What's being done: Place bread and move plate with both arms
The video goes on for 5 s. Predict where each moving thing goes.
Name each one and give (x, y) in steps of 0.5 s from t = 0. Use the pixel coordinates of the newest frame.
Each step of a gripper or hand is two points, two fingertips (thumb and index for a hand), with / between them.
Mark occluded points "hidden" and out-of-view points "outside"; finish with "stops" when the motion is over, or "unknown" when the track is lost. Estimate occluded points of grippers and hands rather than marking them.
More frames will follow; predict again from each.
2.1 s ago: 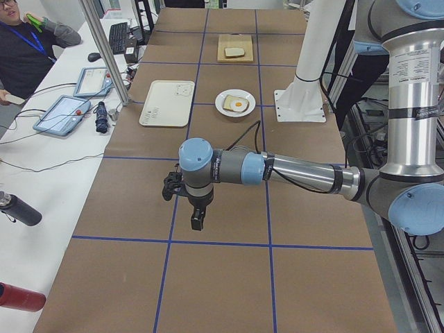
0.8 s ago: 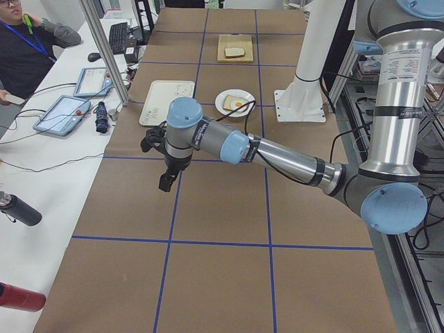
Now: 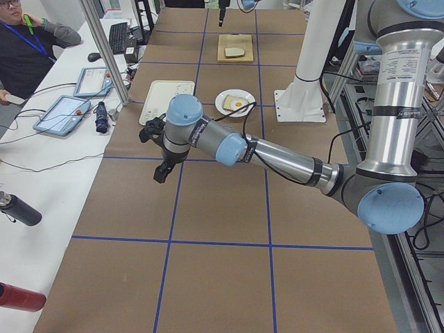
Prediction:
plain bread slice: (234, 52) (234, 52) (234, 52) (234, 52) (234, 52) (234, 52) (234, 50) (230, 45) (222, 40) (222, 54) (223, 69)
robot's right gripper: (222, 29)/(222, 26) (224, 43)/(225, 40) (230, 49)/(230, 46) (234, 50)/(235, 47) (235, 51)/(236, 49) (236, 51)/(236, 51) (235, 47)/(235, 47) (232, 36)/(232, 36) (224, 33)/(224, 33) (215, 41)/(215, 41) (216, 58)/(216, 58)

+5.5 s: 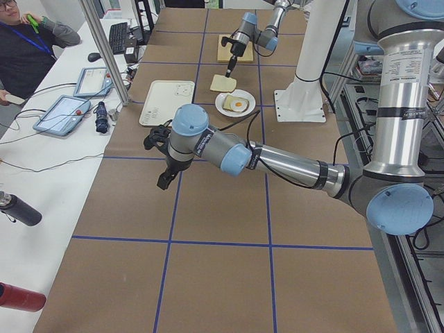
plain bread slice: (223, 84) (230, 93) (237, 102) stops
robot's left gripper: (165, 186)/(181, 168) (165, 187)/(181, 168) (165, 187)/(181, 168) (166, 188)/(182, 170) (165, 182)/(182, 165) (168, 170)/(184, 154) (183, 150)/(193, 131) (204, 135)/(209, 116) (224, 126)/(225, 108) (237, 121)/(238, 106) (239, 118)/(239, 107)
robot's right gripper: (228, 79)/(228, 79) (240, 94)/(240, 94) (238, 93)/(238, 93) (220, 76)/(222, 76) (201, 49)/(204, 45) (208, 29)/(208, 22) (225, 12)/(223, 6) (234, 8)/(232, 2) stops

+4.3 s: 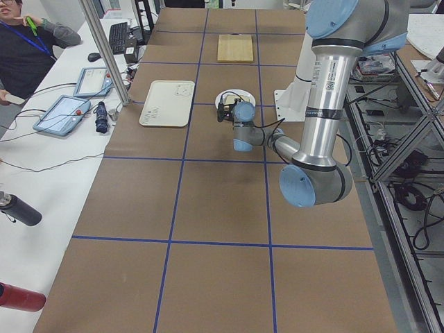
plain bread slice: (237, 102) (237, 102) (237, 102) (237, 102) (237, 102) (237, 100) (237, 99) (238, 96) (238, 93) (234, 88) (217, 82)
white round plate: (235, 103) (235, 103) (235, 103) (235, 103) (235, 103) (235, 101) (236, 100) (237, 98) (237, 95) (234, 91) (216, 84)
bread slice with fried egg: (235, 104) (235, 104) (235, 104) (235, 104) (235, 104) (235, 103) (236, 101) (237, 99) (237, 95) (234, 91) (217, 85)
robot's left gripper: (234, 124)/(235, 107) (239, 119)/(239, 106) (239, 118)/(239, 108) (238, 119)/(238, 110) (238, 118)/(238, 111) (239, 118)/(239, 111) (241, 114)/(241, 111) (243, 110)/(243, 109) (244, 105)/(243, 104) (240, 99)/(240, 98) (225, 92)/(225, 91)

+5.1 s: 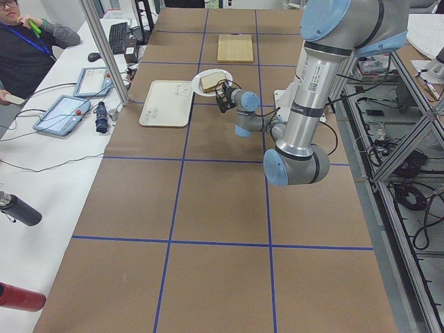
plain bread slice: (213, 80) (196, 86) (179, 91) (162, 96) stops
white round plate: (212, 83) (195, 88) (178, 94) (162, 99) stops
bread slice with fried egg: (213, 83) (196, 88) (179, 93) (162, 98) stops
hand on the left: (10, 94)/(10, 103) (10, 94)/(10, 103) (10, 94)/(10, 103) (10, 94)/(10, 103) (10, 94)/(10, 103) (10, 96)/(10, 104) (9, 100)/(9, 107) (8, 104)/(8, 110) stops
robot's left gripper: (221, 92)/(220, 91) (192, 94)/(192, 94) (177, 99)/(177, 99) (178, 100)/(177, 98) (189, 103)/(183, 90) (202, 96)/(199, 80) (203, 100)/(208, 88) (180, 122)/(192, 114) (164, 154)/(178, 144) (167, 184)/(180, 169) (176, 213)/(188, 193)

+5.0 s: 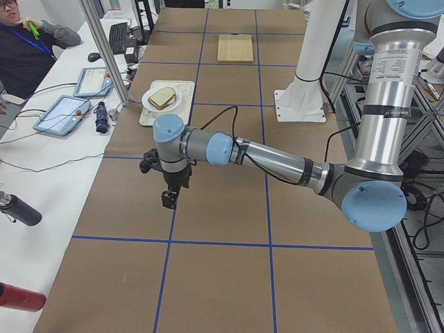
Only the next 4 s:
green-handled reacher tool: (34, 30) (31, 25) (29, 20) (29, 20) (32, 25) (33, 31) (33, 34) (33, 23) (33, 13)
hand on the left: (7, 106)/(6, 113) (15, 80)/(17, 84) (23, 54)/(27, 55) (29, 41)/(35, 42) (33, 40)/(39, 44) (37, 45)/(42, 49) (37, 57)/(43, 62) (43, 63)/(48, 67) (49, 69)/(53, 71)
hand on the right: (28, 25)/(16, 23) (27, 27)/(17, 26) (26, 28)/(19, 29) (28, 25)/(22, 25) (33, 16)/(28, 14) (35, 10)/(31, 7) (32, 8)/(27, 6) (33, 8)/(29, 5) (34, 8)/(30, 3)
robot's left gripper: (175, 211)/(187, 191) (181, 222)/(192, 200) (188, 230)/(198, 208) (192, 234)/(202, 212) stops

